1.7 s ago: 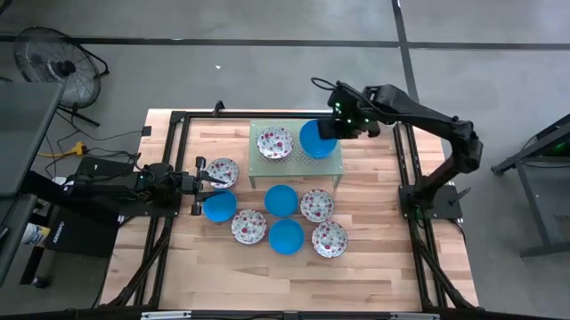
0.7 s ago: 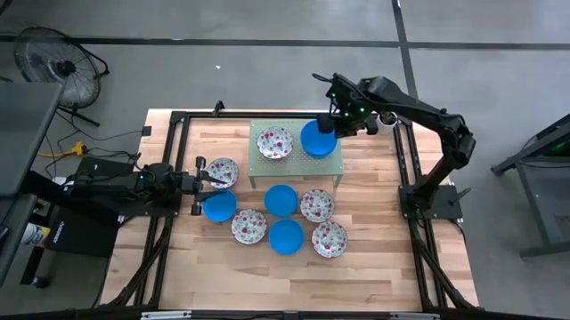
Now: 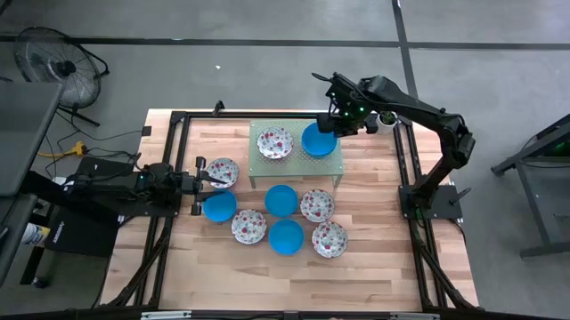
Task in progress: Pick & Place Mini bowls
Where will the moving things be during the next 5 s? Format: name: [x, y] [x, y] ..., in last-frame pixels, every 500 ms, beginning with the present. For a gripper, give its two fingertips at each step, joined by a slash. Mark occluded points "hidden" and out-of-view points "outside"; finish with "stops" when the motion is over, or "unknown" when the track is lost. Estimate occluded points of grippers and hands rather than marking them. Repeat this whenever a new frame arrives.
robot's right gripper: [334, 137]/[336, 137] [331, 134]/[337, 135] [340, 132]/[341, 132] [332, 130]/[332, 130] [329, 135]/[329, 135] [328, 136]/[328, 136] [337, 155]/[337, 155] [353, 204]/[353, 204] [354, 228]/[357, 226] [344, 238]/[352, 234] [341, 235]/[346, 233]

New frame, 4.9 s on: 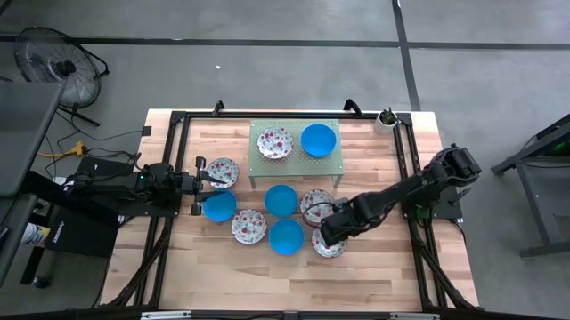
white floral bowl: [330, 239] [330, 241] [331, 242] [331, 244] [330, 237] [324, 218] [308, 188] [285, 157] [275, 140] stops
robot's right gripper: [342, 235]/[347, 233] [340, 236]/[344, 234] [344, 233]/[345, 233] [346, 233]/[346, 233] [344, 227]/[344, 227] [337, 210]/[337, 210] [323, 179]/[323, 179] [302, 150]/[302, 150] [292, 136]/[292, 136] stops

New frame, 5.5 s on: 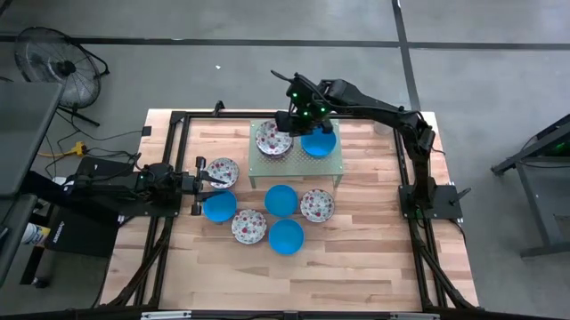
robot's right gripper: [290, 136]/[290, 136] [291, 137]/[291, 137] [289, 138]/[289, 138] [288, 138]/[290, 138] [286, 137]/[292, 137] [287, 132]/[288, 132] [286, 125]/[286, 125] [279, 126]/[279, 126] [284, 134]/[284, 134] stops

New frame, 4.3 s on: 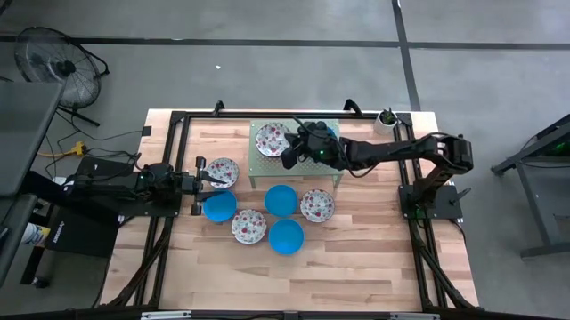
white floral bowl: [317, 205] [317, 205] [317, 205] [317, 205] [317, 205] [317, 206] [318, 207] [316, 209] [315, 212] [307, 202] [297, 183]
robot's right gripper: [285, 135]/[285, 135] [285, 135]/[285, 135] [295, 146]/[295, 146] [330, 190]/[330, 190] [332, 209]/[336, 209] [330, 210]/[336, 211] [332, 209]/[335, 209] [333, 209]/[333, 209] [327, 211]/[327, 211] [325, 202]/[325, 202] [314, 179]/[314, 179]

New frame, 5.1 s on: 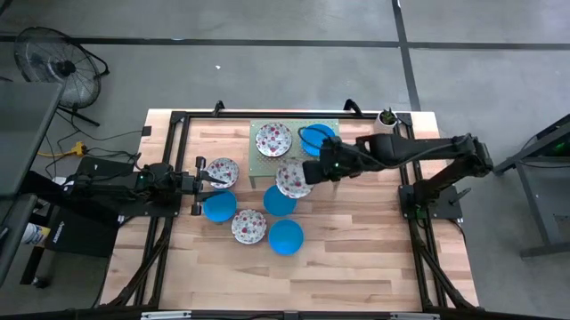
white floral bowl: [295, 179] [286, 164] [278, 150] [270, 135] stops
robot's right gripper: [312, 174]/[312, 174] [299, 150]/[299, 150] [288, 137]/[288, 137] [285, 134]/[285, 134] [290, 136]/[290, 136] [290, 134]/[291, 134] [286, 132]/[291, 132] [289, 140]/[295, 139] [302, 168]/[307, 166] [315, 200]/[321, 196] [316, 228]/[321, 224]

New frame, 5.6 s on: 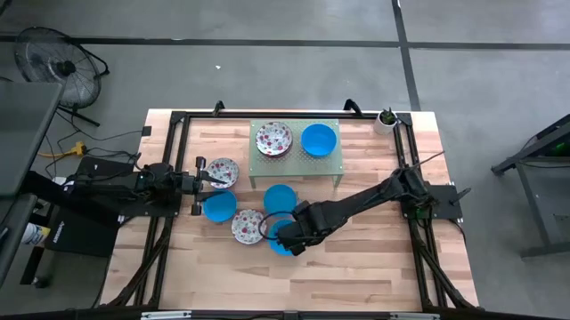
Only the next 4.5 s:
blue bowl: [286, 236] [286, 238] [286, 240] [287, 242] [291, 242] [300, 235] [313, 230] [324, 224] [322, 202] [320, 173]
robot's right gripper: [313, 234]/[318, 230] [301, 236]/[306, 233] [299, 237]/[305, 235] [303, 236]/[303, 235] [307, 234]/[307, 234] [316, 226]/[316, 226] [329, 220]/[329, 220] [339, 211]/[339, 211] [338, 193]/[338, 193] [336, 169]/[336, 169]

